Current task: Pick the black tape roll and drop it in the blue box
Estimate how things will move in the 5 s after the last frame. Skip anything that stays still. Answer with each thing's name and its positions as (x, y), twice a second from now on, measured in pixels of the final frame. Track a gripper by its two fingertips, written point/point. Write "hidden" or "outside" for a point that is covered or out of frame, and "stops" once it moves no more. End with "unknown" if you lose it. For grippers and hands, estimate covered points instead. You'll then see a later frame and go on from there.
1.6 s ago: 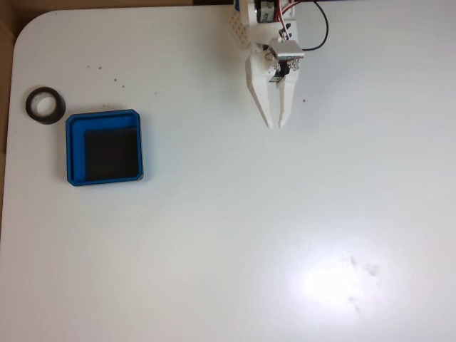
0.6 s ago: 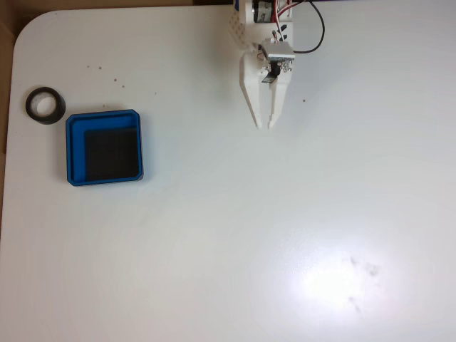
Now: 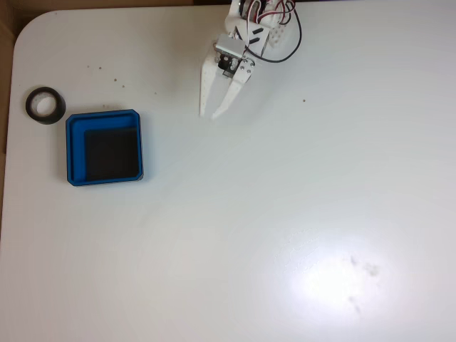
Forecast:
gripper: (206, 116)/(206, 116) (167, 94)/(167, 94) (146, 76)/(146, 76) (130, 55)/(130, 55) (119, 33)/(119, 33) (117, 29)/(117, 29) (116, 27)/(116, 27) (93, 29)/(93, 29) (43, 34)/(43, 34) (18, 34)/(18, 34) (16, 49)/(16, 49)

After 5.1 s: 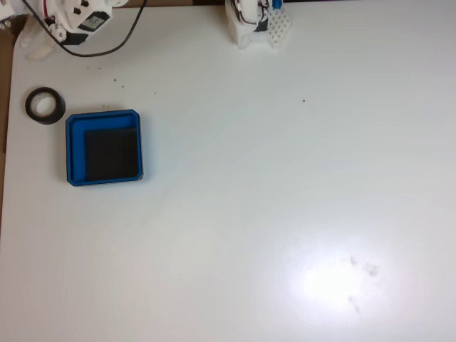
gripper: (17, 52)/(17, 52) (24, 63)/(24, 63) (37, 77)/(37, 79) (48, 88)/(44, 102) (32, 100)/(29, 114) (43, 105)/(40, 118) (49, 107)/(46, 120) (49, 107)/(46, 120) (49, 107)/(46, 120) (51, 107)/(49, 117) (52, 107)/(51, 108)

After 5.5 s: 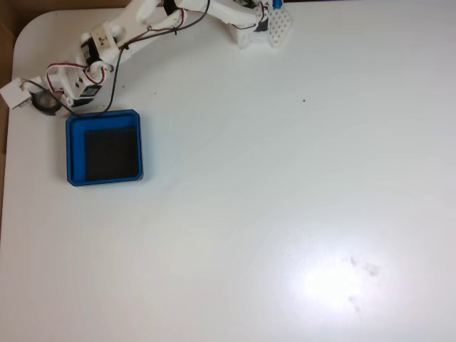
black tape roll: (49, 98) (36, 90) (50, 73) (93, 97) (99, 122) (94, 139) (97, 140) (105, 142) (112, 145) (117, 146) (117, 146)
gripper: (50, 107)/(50, 108) (32, 99)/(32, 100) (51, 85)/(51, 86) (93, 112)/(94, 113) (104, 140)/(105, 141) (99, 155)/(100, 156) (98, 150)/(98, 151) (97, 150)/(97, 151) (97, 150)/(98, 157) (118, 129)/(119, 136) (138, 107)/(141, 113)

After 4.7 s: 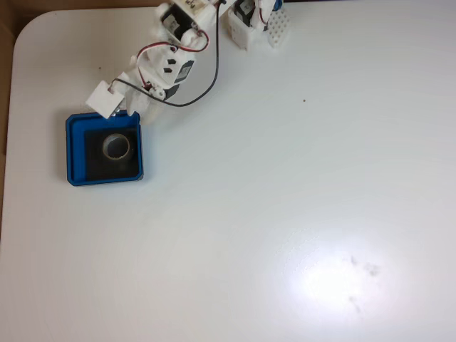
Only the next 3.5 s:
gripper: (122, 121)/(124, 128) (150, 100)/(152, 105) (160, 98)/(164, 103) (213, 126)/(221, 128) (274, 131)/(283, 129) (276, 130)/(280, 129) (276, 129)/(277, 129) (276, 129)/(277, 129)

